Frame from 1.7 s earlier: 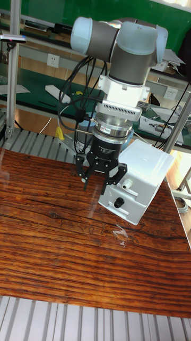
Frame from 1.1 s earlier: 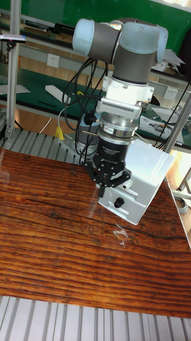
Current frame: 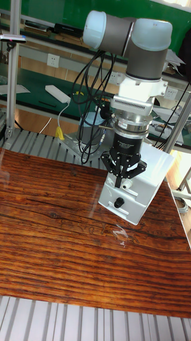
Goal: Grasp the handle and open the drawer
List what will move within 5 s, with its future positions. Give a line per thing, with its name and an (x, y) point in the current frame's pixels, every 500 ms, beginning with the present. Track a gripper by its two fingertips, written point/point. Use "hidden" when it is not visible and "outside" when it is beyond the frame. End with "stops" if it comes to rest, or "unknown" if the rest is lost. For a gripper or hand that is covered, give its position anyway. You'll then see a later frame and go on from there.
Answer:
black two-finger gripper: (116, 187)/(118, 188) (119, 186)/(121, 187) (120, 187)/(122, 187) (122, 186)/(124, 186) (122, 184)/(124, 185) (122, 183)/(124, 183) (119, 184)/(122, 184) (115, 186)/(118, 187) (116, 185)/(119, 185) (118, 183)/(121, 184) (119, 182)/(124, 183)

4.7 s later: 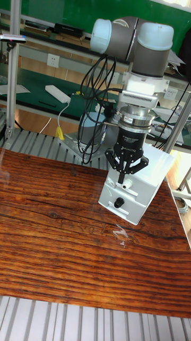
black two-finger gripper: (119, 183)/(121, 183) (118, 181)/(126, 183) (121, 183)/(128, 185) (120, 183)/(129, 186) (120, 183)/(130, 186) (120, 183)/(130, 186) (120, 184)/(129, 187) (119, 185)/(129, 187) (119, 185)/(129, 188) stops

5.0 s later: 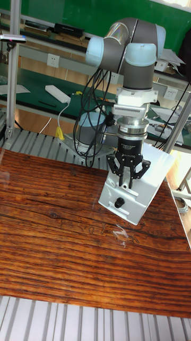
black two-finger gripper: (120, 186)/(130, 188) (119, 187)/(132, 189) (119, 188)/(132, 190) (119, 189)/(131, 191) (119, 190)/(130, 192) (120, 190)/(130, 192) (119, 190)/(130, 192) (118, 191)/(129, 193) (118, 192)/(128, 194) stops

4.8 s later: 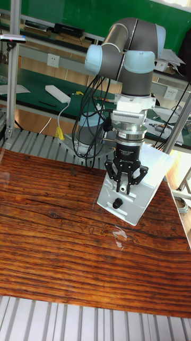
white plastic drawer with white knob: (133, 182) (133, 183) (133, 183) (133, 183) (133, 183) (132, 184) (132, 184) (131, 185) (131, 186) stops
black two-finger gripper: (118, 192)/(128, 194) (117, 192)/(128, 194) (117, 192)/(127, 195) (117, 192)/(127, 195) (117, 193)/(127, 195) (116, 193)/(126, 196) (116, 194)/(126, 197) (115, 195)/(125, 198) (115, 197)/(125, 199) stops

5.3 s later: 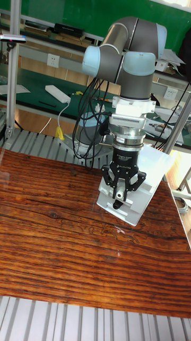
white plastic drawer with white knob: (130, 188) (129, 190) (129, 190) (128, 190) (128, 191) (127, 192) (126, 193) stops
black two-finger gripper: (114, 198)/(124, 201) (113, 199)/(124, 202) (112, 201)/(123, 203) (111, 202)/(122, 204) (110, 203)/(122, 206) (109, 204)/(121, 207) (108, 205)/(120, 208) (107, 205)/(119, 208) stops

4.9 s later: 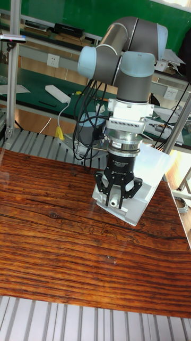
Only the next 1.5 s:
black two-finger gripper: (107, 206)/(120, 209) (104, 201)/(114, 203) (102, 197)/(109, 198) (100, 192)/(103, 193)

